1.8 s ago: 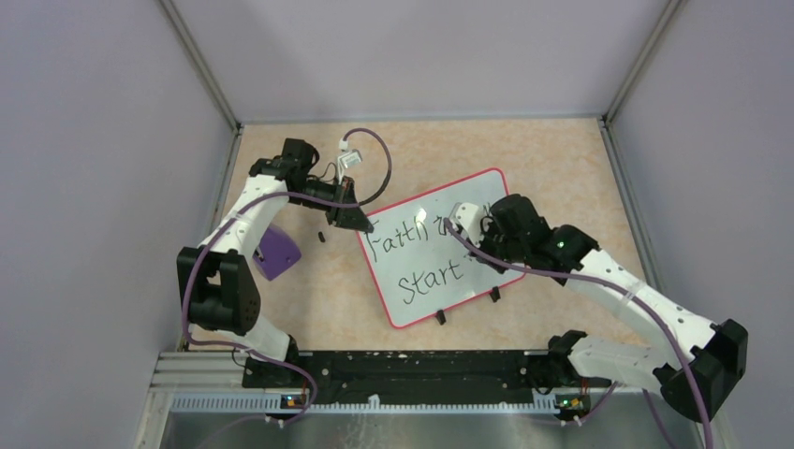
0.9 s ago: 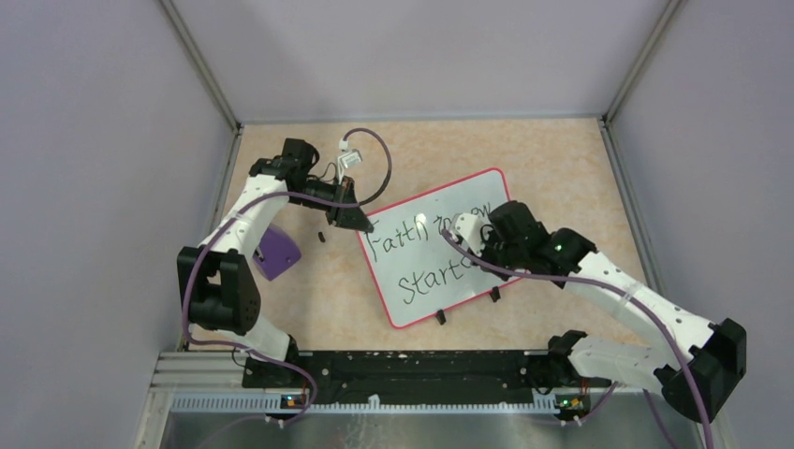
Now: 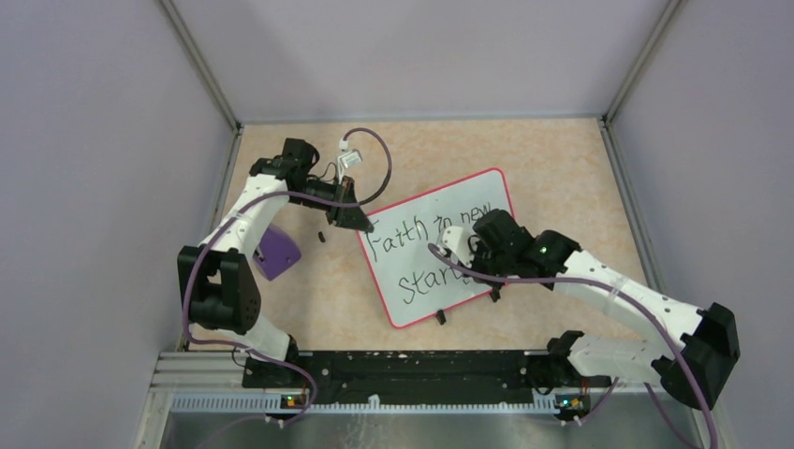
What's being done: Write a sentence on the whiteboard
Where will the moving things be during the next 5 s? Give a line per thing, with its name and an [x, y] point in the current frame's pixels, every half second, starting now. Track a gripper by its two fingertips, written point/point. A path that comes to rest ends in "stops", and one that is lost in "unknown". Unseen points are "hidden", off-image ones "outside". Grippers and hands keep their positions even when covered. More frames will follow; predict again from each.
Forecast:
white marker pen: [484, 273] [479, 272] [485, 267] [491, 263] [485, 257] [471, 246] [464, 238] [464, 238] [463, 238] [460, 214] [450, 186]
robot's left gripper: [373, 228]/[373, 228] [373, 228]/[373, 228] [373, 228]/[373, 228] [373, 227]/[373, 228] [359, 197]/[368, 208] [301, 194]/[318, 203] [314, 230]/[328, 238] [316, 232]/[329, 240] [321, 237]/[323, 238] [305, 162]/[308, 163] [345, 155]/[346, 157]
robot's right gripper: [477, 276]/[477, 275] [488, 270]/[489, 269] [495, 270]/[495, 269] [489, 267]/[490, 266] [473, 258]/[473, 257] [459, 240]/[459, 239] [457, 235]/[457, 234] [458, 235]/[458, 234] [457, 235]/[457, 234] [450, 214]/[450, 213] [449, 175]/[449, 175]

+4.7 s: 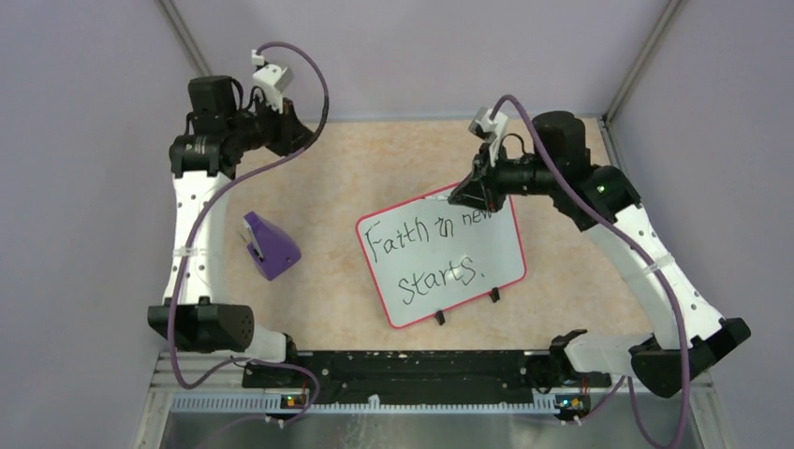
white marker pen: [458, 198] [445, 177] [439, 171] [433, 185] [429, 194] stops
black marker cap: hidden [367, 189] [370, 190] [373, 189] [376, 190] [379, 194] [380, 195] [381, 196] stops
robot's left gripper: [313, 134]/[315, 135] [362, 180]/[362, 181] [371, 188]/[371, 190] [374, 189]/[374, 191] [378, 189]/[377, 191] [381, 193]/[380, 195] [382, 194]/[381, 196] [383, 195]/[382, 197] [383, 195]/[382, 197] [384, 195]/[383, 197] [390, 194]/[389, 196]
robot's right gripper: [450, 196]/[450, 196] [441, 174]/[441, 174] [434, 172]/[434, 172] [430, 186]/[430, 186] [425, 195]/[424, 194] [424, 194]/[424, 194] [424, 194]/[424, 194] [423, 193]/[423, 192] [422, 195]/[422, 194] stops

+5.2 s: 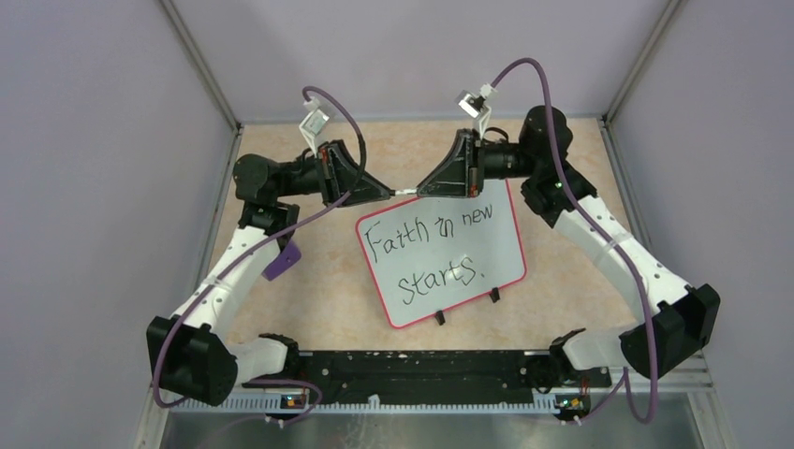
white marker pen: [423, 191] [422, 189] [423, 190] [420, 191] [420, 187] [426, 177] [435, 163] [497, 156] [560, 184] [558, 223] [554, 237]
black marker cap: [388, 192] [395, 189] [397, 191] [394, 191] [395, 187] [400, 176] [409, 160] [473, 150] [539, 178] [540, 215] [536, 222]
robot's left gripper: [391, 192]/[390, 193] [401, 192]/[401, 193] [403, 194]/[402, 196] [403, 195]/[402, 197] [404, 193]/[403, 195] [407, 184]/[406, 188] [401, 172]/[398, 183] [382, 166]/[385, 173] [377, 166]/[381, 174] stops
robot's right gripper: [416, 192]/[415, 191] [414, 190]/[414, 189] [414, 192]/[414, 191] [410, 192]/[411, 192] [412, 190]/[412, 189] [415, 180]/[415, 180] [419, 169]/[419, 169] [492, 142]/[493, 142] [563, 190]/[563, 190] [555, 220]/[555, 221] [552, 222]/[560, 228]

